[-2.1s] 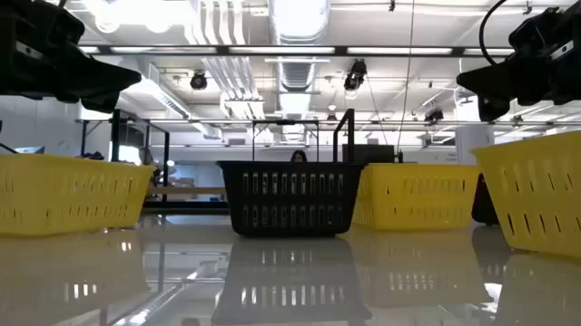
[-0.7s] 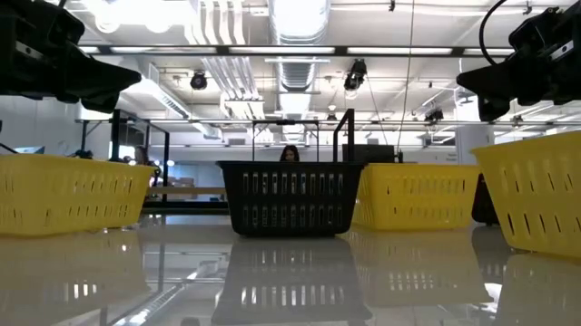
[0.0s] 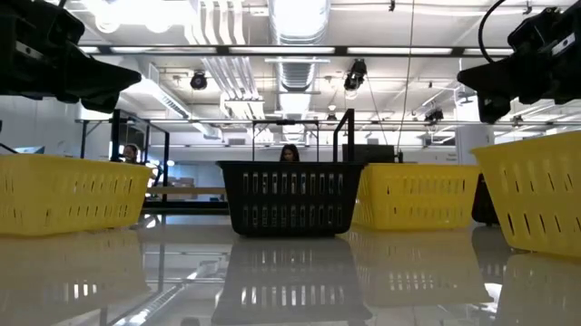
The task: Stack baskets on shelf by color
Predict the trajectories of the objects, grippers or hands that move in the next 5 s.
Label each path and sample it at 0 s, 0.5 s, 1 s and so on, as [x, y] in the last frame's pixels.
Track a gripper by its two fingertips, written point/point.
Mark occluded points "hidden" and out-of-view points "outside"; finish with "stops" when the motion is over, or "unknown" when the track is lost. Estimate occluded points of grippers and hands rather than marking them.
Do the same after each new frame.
yellow slotted basket: [415, 196] [415, 196] [415, 196] [415, 196] [415, 196] [409, 185] [364, 120] [303, 98] [296, 153] [308, 170] [308, 170]
robot's right gripper: [459, 91]/[459, 91] [492, 20]/[492, 20] [423, 81]/[421, 82] [421, 121]/[397, 127] [430, 192]/[412, 191] [424, 197]/[423, 197] [383, 70]/[383, 70] [290, 98]/[290, 98] [302, 155]/[302, 155] [314, 172]/[314, 172] [313, 168]/[313, 167]

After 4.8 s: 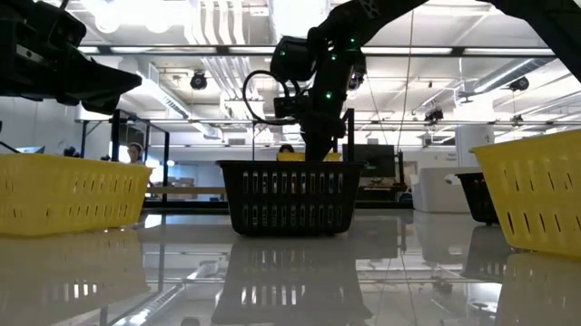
black slotted basket: [291, 197] [291, 197] [291, 197] [291, 197] [291, 197] [291, 197] [294, 181] [248, 79] [236, 87] [236, 128] [236, 169]
robot's left gripper: [138, 93]/[138, 93] [138, 93]/[138, 93] [138, 93]/[138, 93] [138, 93]/[138, 93] [138, 94]/[138, 94] [138, 94]/[138, 94] [138, 94]/[138, 94] [141, 79]/[141, 79] [142, 83]/[142, 83] [143, 87]/[143, 87] [143, 88]/[143, 88]
robot's right gripper: [313, 169]/[313, 168] [312, 144]/[312, 143] [313, 116]/[314, 118] [372, 90]/[369, 94] [324, 81]/[314, 92] [314, 184]/[303, 184] [314, 189]/[313, 189] [252, 37]/[252, 37] [224, 115]/[224, 115] [241, 163]/[241, 163] [244, 164]/[244, 164]

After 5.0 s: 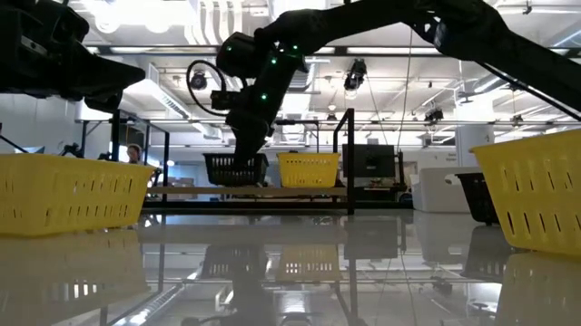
robot's left gripper: [143, 88]/[143, 88] [143, 89]/[143, 89] [143, 87]/[143, 87] [151, 27]/[151, 27] [204, 72]/[204, 72] outside outside outside outside outside outside
robot's right gripper: [244, 164]/[244, 164] [243, 138]/[245, 138] [284, 106]/[282, 109] [356, 63]/[353, 68] [378, 100]/[375, 103] [375, 115]/[372, 117] [356, 122]/[353, 124] [360, 123]/[357, 124] [368, 119]/[364, 121] stops

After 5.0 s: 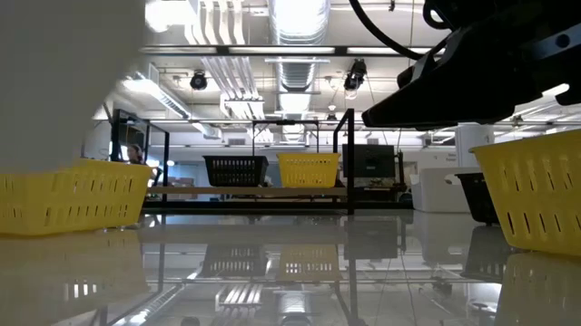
white plastic bin: [41, 72] [167, 74] [238, 150] [249, 164] [259, 179] [264, 182] [236, 174] [239, 32] [202, 69] [179, 110] [173, 142]
robot's left gripper: outside outside [264, 118]/[264, 118] [265, 159]/[270, 158] [250, 114]/[231, 109] [233, 169]/[209, 177] [251, 162]/[251, 163] outside [214, 66]/[214, 66] [187, 116]/[187, 116] [181, 150]/[181, 150]
robot's right gripper: [371, 120]/[367, 122] [384, 118]/[379, 120] [428, 113]/[419, 115] [441, 91]/[430, 95] [441, 92]/[431, 96] [443, 98]/[433, 102] [444, 99]/[433, 102] [445, 104]/[434, 107] [446, 106]/[435, 110] [467, 98]/[454, 103] [463, 88]/[450, 93]

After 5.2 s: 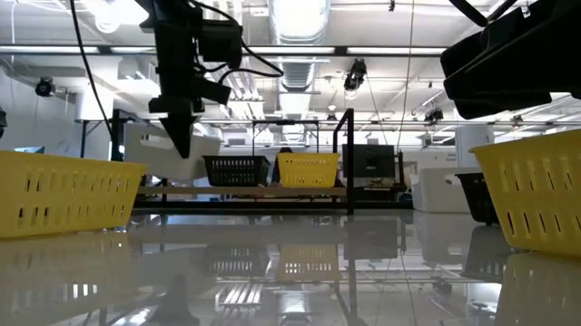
white plastic bin: [172, 152] [174, 156] [177, 160] [180, 163] stops
yellow slotted basket: [546, 193] [546, 193] [546, 193] [546, 193] [546, 193] [546, 193] [546, 193] [546, 193] [485, 167] [383, 125] [302, 103]
robot's left gripper: [182, 154]/[182, 154] [185, 157]/[185, 157] [186, 162]/[185, 163] [204, 148]/[203, 150] [196, 110]/[197, 109] [215, 50]/[216, 48] outside outside outside outside outside
robot's right gripper: [463, 88]/[450, 92] [463, 88]/[450, 92] [462, 87]/[450, 92] [462, 87]/[450, 92] [461, 84]/[449, 89] outside outside outside outside [345, 48]/[345, 48] [297, 99]/[297, 99]

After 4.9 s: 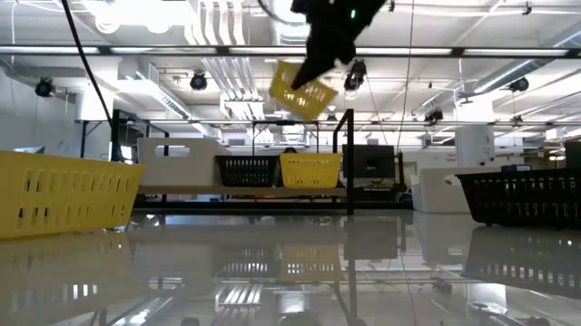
yellow slotted basket: [301, 91] [306, 131] [311, 146] [312, 161] [312, 168] stops
black slotted basket: [530, 197] [530, 197] [530, 197] [530, 197] [530, 197] [530, 197] [530, 197] [530, 197] [530, 197] [511, 194] [414, 178]
robot's left gripper: outside outside outside outside outside outside [404, 57]/[414, 53] [396, 94]/[405, 92] [334, 75]/[342, 71] [300, 38]/[306, 29] outside
robot's right gripper: [297, 85]/[297, 85] [303, 122]/[303, 122] [308, 141]/[308, 141] [310, 144]/[310, 143] [299, 100]/[297, 101] [475, 8]/[463, 13] outside outside [508, 126]/[504, 129] [495, 196]/[491, 193] [427, 193]/[427, 193]

